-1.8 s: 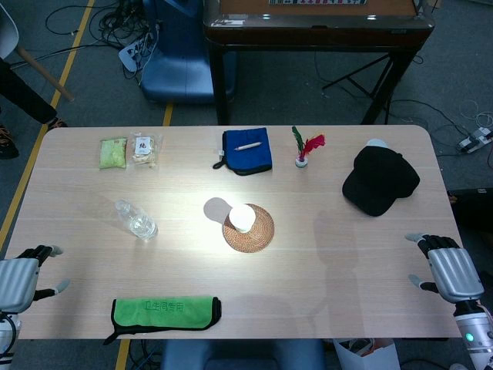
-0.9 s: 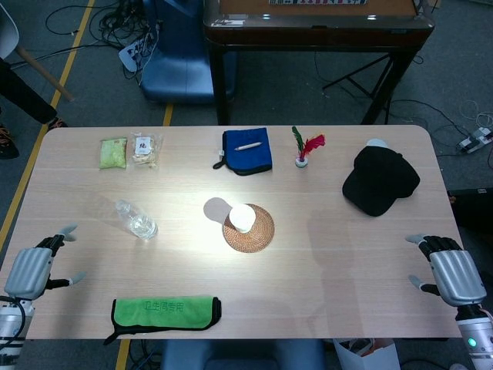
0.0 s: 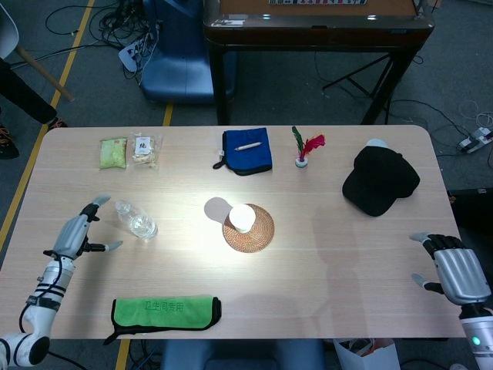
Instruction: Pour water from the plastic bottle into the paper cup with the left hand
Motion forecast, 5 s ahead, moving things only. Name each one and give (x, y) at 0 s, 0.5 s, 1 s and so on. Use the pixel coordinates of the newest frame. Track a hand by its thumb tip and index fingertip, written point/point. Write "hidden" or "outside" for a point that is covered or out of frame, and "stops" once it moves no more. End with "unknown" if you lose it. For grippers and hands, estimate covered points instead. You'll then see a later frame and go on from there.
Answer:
clear plastic bottle: (137, 220) (138, 220) (141, 220) (145, 220) (145, 220) (147, 218) (150, 215) (160, 211) (174, 210) (184, 209) (184, 212)
left robot hand: (122, 242)/(110, 197) (140, 238)/(127, 195) (154, 235)/(142, 194) (159, 233)/(146, 194) (159, 230)/(146, 199) (162, 228)/(150, 203) (167, 225)/(156, 201) (176, 222)/(168, 197) (184, 220)/(180, 196) (189, 220)/(187, 198) (189, 223)/(189, 202)

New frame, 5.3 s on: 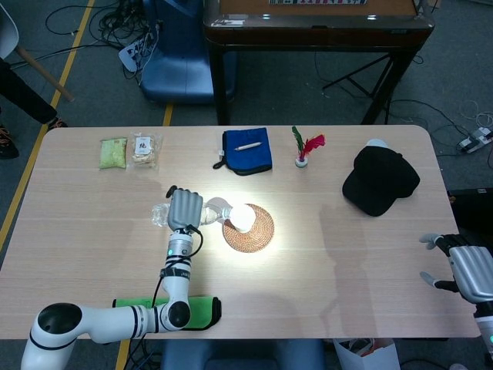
clear plastic bottle: (189, 214) (188, 215) (190, 216) (192, 212) (193, 211) (192, 211) (191, 211) (190, 212) (200, 214) (206, 211) (193, 201)
left robot hand: (193, 224)/(194, 204) (193, 225)/(194, 205) (195, 226)/(195, 206) (196, 223)/(196, 202) (198, 222)/(198, 201) (198, 222)/(198, 201) (197, 222)/(197, 201) (196, 223)/(196, 202) (205, 224)/(205, 204) (215, 221)/(214, 200) (206, 214)/(193, 191)

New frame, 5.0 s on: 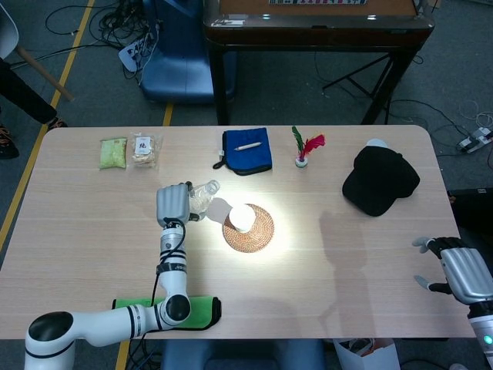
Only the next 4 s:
clear plastic bottle: (193, 201) (157, 199) (140, 207) (134, 214) stops
left robot hand: (206, 214)/(193, 191) (177, 204)/(159, 183) (158, 211)/(137, 191) (150, 217)/(129, 197) (147, 225)/(127, 199) (143, 229)/(124, 194) (124, 240)/(106, 198) (99, 259)/(88, 218) (92, 273)/(88, 237)

